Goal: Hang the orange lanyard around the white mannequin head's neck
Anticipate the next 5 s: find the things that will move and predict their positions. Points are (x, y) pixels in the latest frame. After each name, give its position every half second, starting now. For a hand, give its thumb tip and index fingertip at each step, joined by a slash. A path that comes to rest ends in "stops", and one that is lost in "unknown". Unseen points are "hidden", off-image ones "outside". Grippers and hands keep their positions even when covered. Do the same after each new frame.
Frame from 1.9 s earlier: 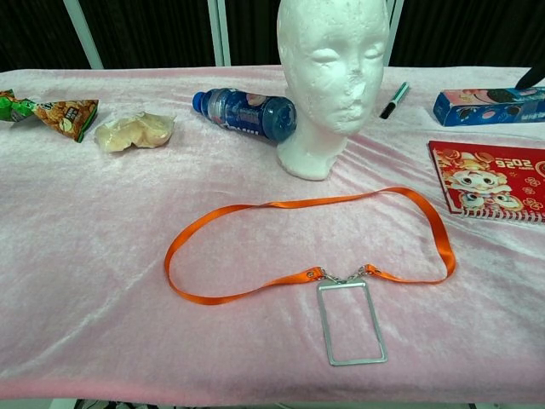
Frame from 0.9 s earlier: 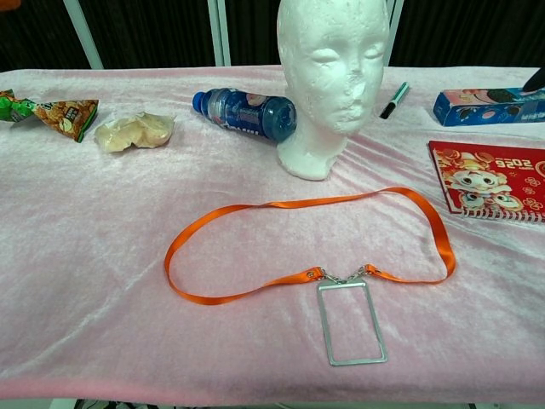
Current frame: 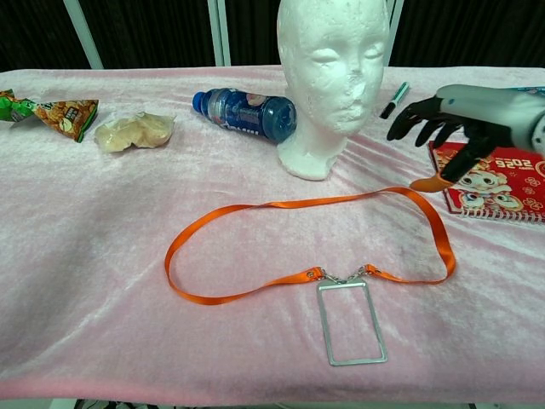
left robot hand: outside outside outside outside outside outside (30, 159)/(56, 117) (134, 175)/(143, 151) (186, 203)/(191, 181) (211, 205)/(213, 184) (220, 207)/(219, 193)
right robot hand: (411, 186)/(389, 139) (379, 184)/(370, 157) (392, 189)/(387, 172) (399, 195)/(397, 182) (399, 198)/(401, 188) (399, 192)/(404, 186) (400, 192)/(405, 187) (397, 193)/(401, 188) (395, 195)/(400, 189) (395, 195)/(399, 190) (399, 193)/(404, 188)

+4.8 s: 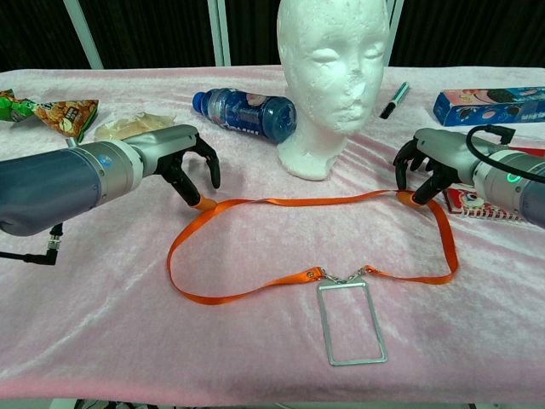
orange lanyard with badge holder: (318, 264) (319, 262) (320, 261) (321, 261) (323, 260) (326, 258) (332, 250) (347, 195) (377, 123) (360, 77) (347, 71)
left robot hand: (217, 206)/(216, 187) (226, 206)/(224, 196) (237, 203)/(235, 192) (237, 205)/(236, 193) (238, 201)/(236, 197) (259, 193)/(257, 188) (267, 176)/(264, 170) (262, 104)/(261, 96) (257, 0)/(258, 0) outside outside
right robot hand: (398, 194)/(402, 189) (401, 192)/(406, 187) (404, 188)/(408, 184) (408, 185)/(413, 181) (411, 183)/(415, 178) (406, 178)/(411, 174) (424, 152)/(430, 147) (479, 55)/(489, 46) outside outside outside

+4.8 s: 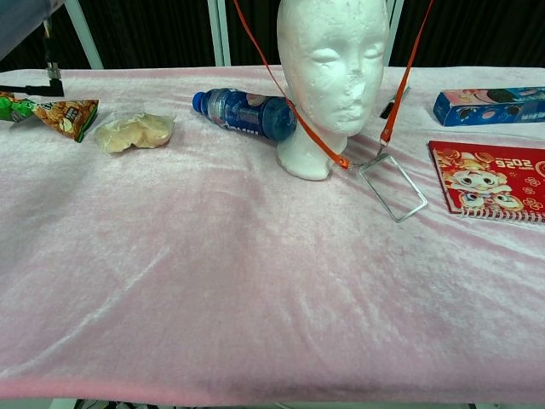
orange lanyard with badge holder: (354, 72) (336, 69) (322, 82) (317, 96) (316, 108) (317, 129) (318, 140) stops
left robot hand: outside outside outside (243, 3)/(237, 0) (230, 21)/(221, 4) (228, 45)/(220, 2) (226, 50)/(223, 0) (167, 35)/(175, 0) outside outside outside

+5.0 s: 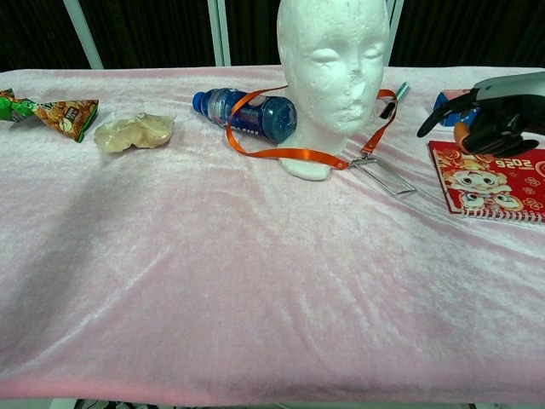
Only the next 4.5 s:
orange lanyard with badge holder: (318, 140) (318, 140) (318, 140) (319, 141) (321, 145) (322, 152) (321, 165) (320, 176) (319, 180) (318, 181)
right robot hand: (460, 124)/(419, 135) (418, 158)/(386, 168) (416, 171)/(387, 181) (413, 184)/(389, 202) (414, 189)/(397, 214) (409, 200)/(394, 231) (389, 230)/(375, 264) (370, 255)/(348, 283) (374, 251)/(343, 232) outside

